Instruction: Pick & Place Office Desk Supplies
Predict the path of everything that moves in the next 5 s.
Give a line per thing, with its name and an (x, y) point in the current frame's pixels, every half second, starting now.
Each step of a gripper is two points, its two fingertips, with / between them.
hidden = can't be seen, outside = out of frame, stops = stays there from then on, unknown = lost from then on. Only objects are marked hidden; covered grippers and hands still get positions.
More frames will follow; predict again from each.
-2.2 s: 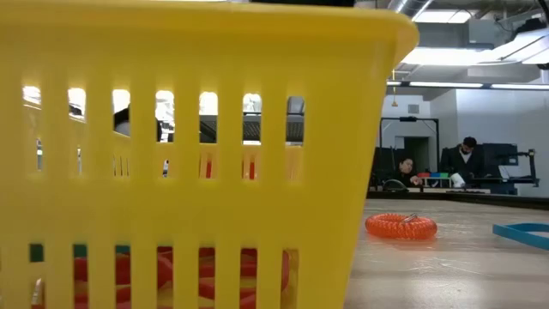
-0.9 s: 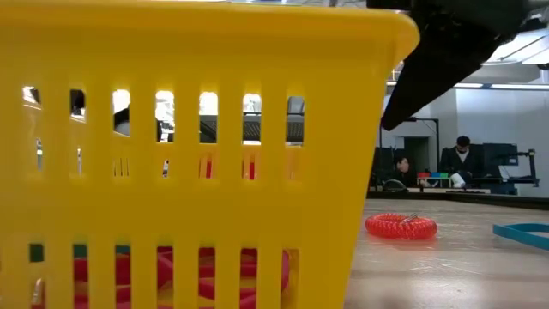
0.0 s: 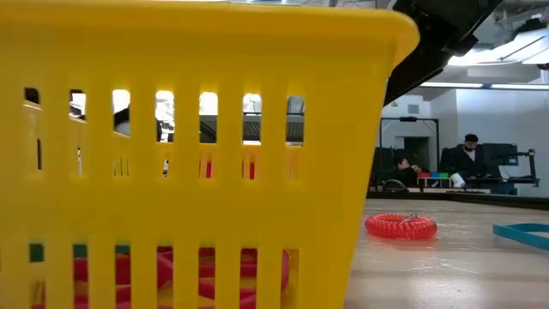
right gripper: (365, 118)/(362, 118) (365, 118)/(362, 118) (365, 118)/(362, 118) (365, 118)/(362, 118) (365, 118)/(362, 118) (334, 94)/(332, 93) (302, 69)/(302, 69) (270, 56)/(270, 56) (263, 49)/(263, 49) (245, 52)/(245, 52) (229, 61)/(229, 61)
left gripper: (60, 137)/(69, 133) (69, 137)/(90, 120) (69, 137)/(90, 120) (69, 137)/(90, 120) (90, 129)/(99, 124) outside outside outside outside outside outside

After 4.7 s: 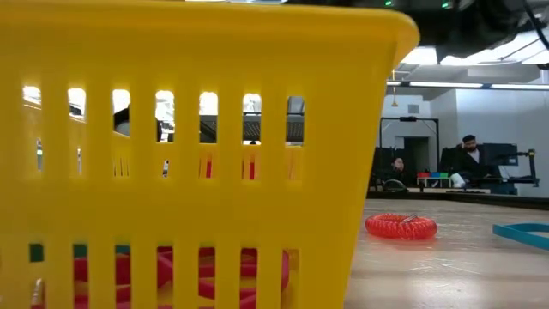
small green item: hidden hidden hidden hidden hidden hidden hidden hidden (298, 98) (274, 113) (250, 129)
right gripper: (232, 56)/(232, 56) (227, 64)/(227, 64) (227, 69)/(227, 69) (227, 69)/(227, 69) (227, 69)/(227, 69) (227, 69)/(227, 69) (277, 63)/(277, 63) (336, 64)/(336, 64) (328, 79)/(328, 79) (276, 108)/(277, 109) (248, 127)/(252, 131)

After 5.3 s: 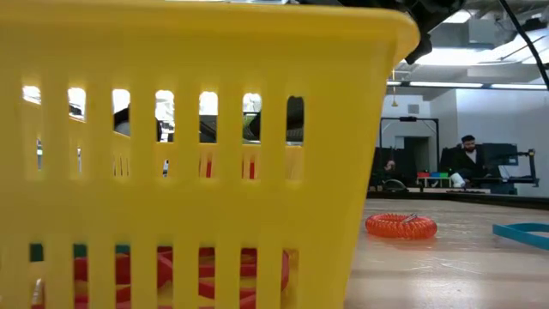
right gripper: (250, 130)/(254, 134) (250, 130)/(254, 134) (254, 141)/(264, 142) (257, 148)/(272, 148) (261, 149)/(278, 149) (256, 120)/(279, 118) (270, 83)/(294, 80) (317, 42)/(331, 46) (349, 29)/(376, 33) (377, 21)/(423, 26) (377, 21)/(423, 25)

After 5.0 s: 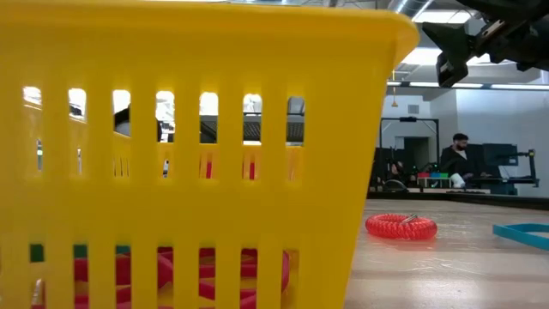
right gripper: (377, 21)/(423, 25) (377, 24)/(419, 30) (377, 26)/(418, 32) (377, 26)/(418, 32) (377, 26)/(418, 31) (377, 26)/(418, 31) (385, 26)/(420, 31) (422, 29)/(429, 29) (430, 29)/(432, 28) stops
left gripper: outside (86, 116)/(93, 112) (86, 124)/(89, 123) (56, 133)/(64, 129) (64, 133)/(82, 107) (64, 133)/(82, 107) (51, 107)/(60, 103) outside outside outside outside

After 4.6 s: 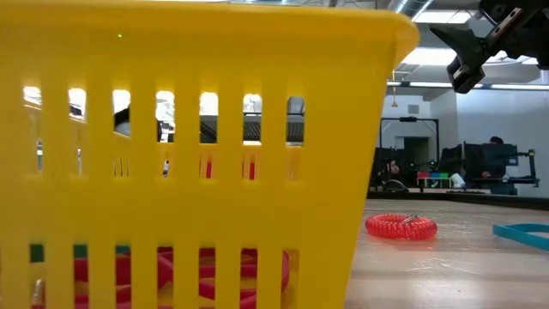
right gripper: (430, 28)/(431, 27) (430, 28)/(431, 27) (430, 28)/(431, 27) (404, 30)/(415, 37) (365, 34)/(382, 39) (270, 39)/(279, 39) (236, 56)/(236, 56) (219, 60)/(219, 60) stops

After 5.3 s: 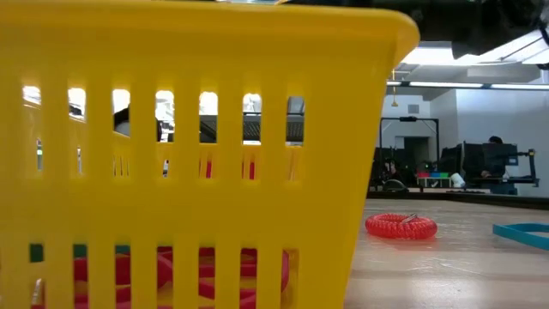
right gripper: (236, 52)/(236, 52) (253, 64)/(253, 64) (236, 99)/(236, 99) (234, 129)/(237, 131) (235, 145)/(238, 147) (235, 149)/(240, 151) (234, 149)/(242, 151) (227, 141)/(246, 142) (231, 103)/(253, 103) (264, 56)/(281, 56) (331, 25)/(350, 25)

